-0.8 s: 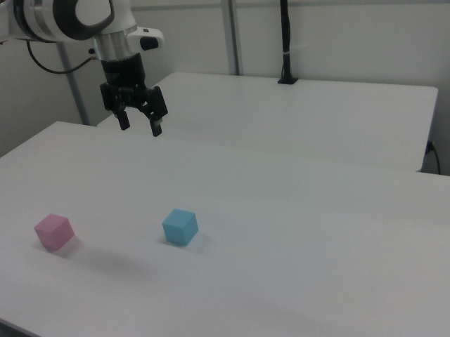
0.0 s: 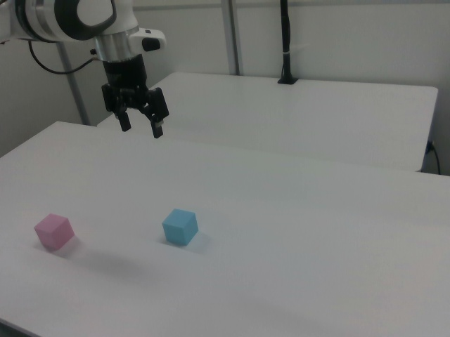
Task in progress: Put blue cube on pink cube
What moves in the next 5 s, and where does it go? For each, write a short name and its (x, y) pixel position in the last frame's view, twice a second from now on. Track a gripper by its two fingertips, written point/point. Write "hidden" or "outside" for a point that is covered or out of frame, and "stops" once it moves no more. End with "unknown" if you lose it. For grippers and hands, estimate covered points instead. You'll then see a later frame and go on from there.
blue cube: (180, 227) (180, 227) (180, 227) (180, 227) (180, 227) (180, 227) (181, 227) (182, 228) (184, 217) (177, 180) (163, 128)
robot gripper: (127, 129)/(158, 136) (131, 133)/(163, 140) (136, 137)/(167, 145) (142, 148)/(173, 156) (156, 193)/(185, 201) (163, 220)/(193, 227) (166, 222)/(193, 229) (170, 224)/(193, 231) (172, 215)/(194, 222) (165, 179)/(188, 186) (150, 127)/(175, 134)

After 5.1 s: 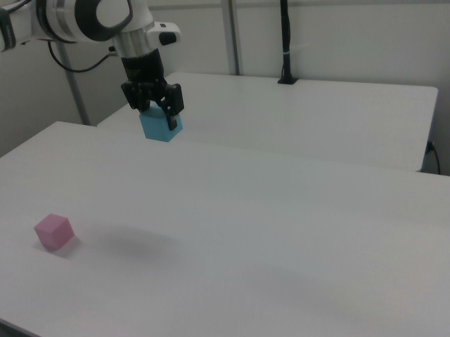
blue cube: (161, 122) (106, 114) (68, 130) (38, 158) (20, 184) (36, 208) (42, 213) (44, 214) stops
robot gripper: (148, 121)/(173, 128) (94, 113)/(117, 120) (56, 129)/(78, 136) (26, 157)/(47, 163) (10, 183)/(30, 190) (26, 206)/(46, 213) (32, 211)/(52, 217) (28, 195)/(50, 201) (19, 173)/(45, 178) (33, 145)/(62, 149) (62, 117)/(94, 121)

